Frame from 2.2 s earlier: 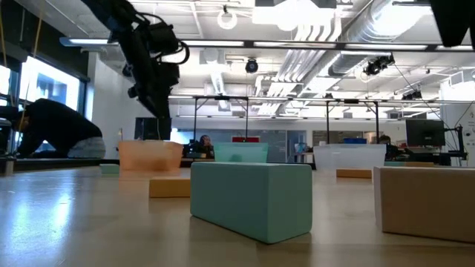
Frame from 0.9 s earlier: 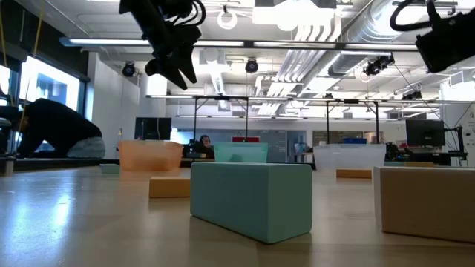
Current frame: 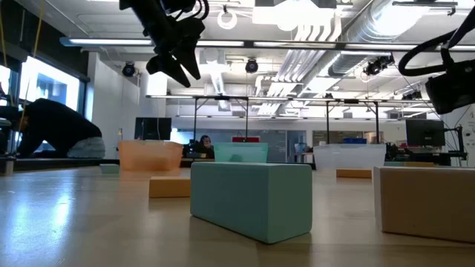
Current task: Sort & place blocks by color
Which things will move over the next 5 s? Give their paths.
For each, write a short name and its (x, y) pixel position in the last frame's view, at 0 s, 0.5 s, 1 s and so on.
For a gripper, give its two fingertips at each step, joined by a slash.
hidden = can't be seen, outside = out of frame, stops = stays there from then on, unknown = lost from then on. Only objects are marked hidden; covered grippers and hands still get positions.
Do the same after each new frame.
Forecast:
tan wooden block: hidden hidden (413, 132) (332, 108) (322, 103) (344, 129) (343, 144) (341, 159) (340, 165) stops
robot's left gripper: (189, 86)/(198, 79) (189, 86)/(198, 79) (190, 86)/(197, 80) (192, 85)/(196, 81) (198, 81)/(202, 76) (197, 82)/(202, 76) (197, 82)/(202, 77) (197, 82)/(201, 78) (190, 86)/(196, 82) (199, 73)/(205, 60) (191, 78)/(192, 64)
robot's right gripper: outside outside (398, 130)/(403, 137) (322, 105)/(328, 111) (315, 101)/(321, 105) (336, 130)/(343, 131) (340, 151)/(347, 152) (340, 152)/(354, 155) (332, 123)/(345, 124) (325, 95)/(337, 97) (322, 91)/(333, 92)

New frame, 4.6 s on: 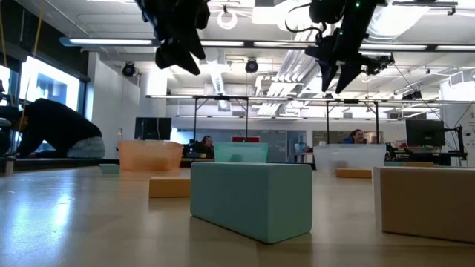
orange block: (174, 187) (174, 187) (174, 187) (174, 187) (174, 187) (174, 187) (180, 187) (184, 148) (176, 137) (167, 126) (160, 119)
robot's left gripper: (198, 73)/(202, 59) (187, 80)/(188, 66) (182, 91)/(186, 74) (174, 142)/(176, 131) (178, 162)/(181, 154) (175, 189)/(178, 187) (181, 194)/(182, 195) (176, 148)/(178, 147) (180, 102)/(184, 101) (168, 109)/(172, 110) (155, 123)/(160, 123)

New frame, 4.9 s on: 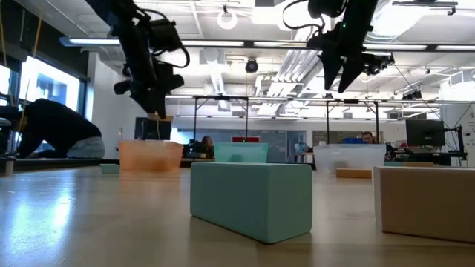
orange block: (160, 117) (158, 128) (155, 138) (154, 149) (154, 160) (154, 164) stops
green block: (395, 166) (395, 166) (395, 166) (395, 166) (395, 166) (395, 166) (395, 166) (395, 166) hidden hidden (327, 124)
robot's left gripper: (155, 118)/(160, 118) (156, 140)/(160, 141) (154, 140)/(159, 140) (156, 138)/(162, 139) (156, 138)/(164, 139) (163, 130)/(171, 129) (167, 120)/(175, 118) (175, 117)/(182, 115) (182, 114)/(189, 112) stops
robot's right gripper: (326, 91)/(338, 93) (329, 82)/(341, 87) (359, 76)/(373, 82) (384, 77)/(401, 79) (384, 80)/(403, 79) (380, 89)/(397, 87) (384, 134)/(400, 134) (390, 160)/(405, 159) (394, 176)/(409, 176) (386, 166)/(394, 167) (315, 120)/(321, 124)

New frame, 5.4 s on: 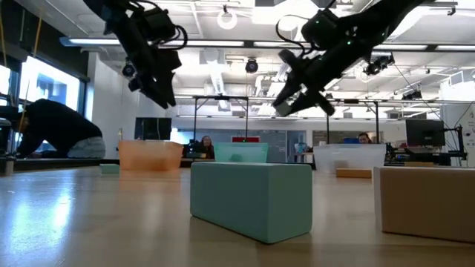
green block: (283, 108) (246, 105) (244, 131) (254, 143) (252, 157) stops
robot's left gripper: (167, 108)/(173, 106) (162, 100)/(167, 99) (162, 100)/(167, 99) (173, 96)/(177, 92) (179, 91)/(182, 86) (163, 100)/(173, 90) (165, 96)/(182, 85) (192, 74)/(209, 56) (214, 42)/(226, 22) (220, 35)/(234, 17) (226, 82)/(246, 68)
robot's right gripper: (274, 107)/(279, 113) (239, 104)/(244, 109) (238, 131)/(244, 134) (249, 139)/(255, 141) (246, 132)/(257, 136) (254, 103)/(265, 107) (272, 76)/(281, 76) (281, 65)/(288, 65) (287, 68)/(294, 67) (291, 69)/(297, 67) (294, 71)/(300, 69)

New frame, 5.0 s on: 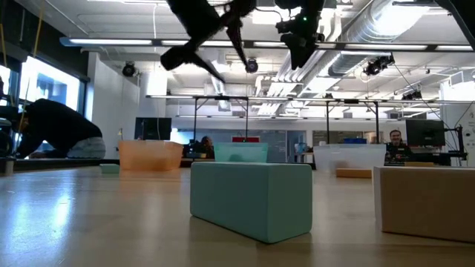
tan wooden block: hidden hidden hidden hidden hidden hidden (230, 104) (227, 88) (226, 68) (225, 32) (226, 7)
robot's left gripper: (226, 82)/(246, 68) (215, 130)/(240, 121) (201, 155)/(229, 149) (193, 178)/(222, 175) (202, 176)/(214, 176) (209, 163)/(217, 162) (221, 115)/(225, 111) (219, 93)/(221, 87) (219, 75)/(219, 66) (219, 39)/(217, 28) (224, 3)/outside
robot's right gripper: (294, 71)/(300, 69) (293, 71)/(299, 70) (293, 71)/(299, 71) (293, 72)/(299, 71) (294, 72)/(299, 71) (299, 73)/(305, 73) (299, 71)/(304, 74) (287, 56)/(289, 64) (268, 36)/(264, 45) outside/(235, 10) outside/(229, 0)

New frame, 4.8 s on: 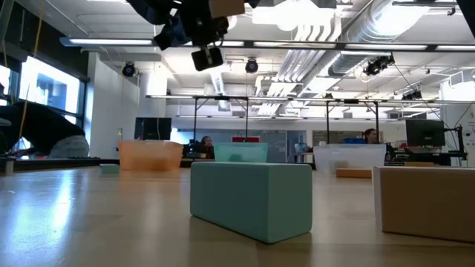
tan wooden block: (226, 7) hidden (232, 1) (263, 32) (296, 69) (323, 101) (333, 114) (339, 136) (341, 149) (341, 160) (341, 160)
robot's left gripper: (222, 13)/(219, 2) outside (231, 6)/outside (240, 24)/outside (243, 29)/(237, 4) (251, 52)/(249, 32) (251, 63)/(252, 46) (248, 73)/(253, 61) (238, 82)/(246, 75) (238, 82)/(246, 75) (229, 92)/(238, 86)
robot's right gripper: outside/(230, 2) outside outside/(236, 1) (266, 27)/(266, 29) (303, 70)/(303, 71) (331, 103)/(331, 103) (336, 113)/(337, 112) (338, 136)/(340, 136) (336, 149)/(338, 150) (334, 150)/(339, 150) (339, 143)/(346, 144)

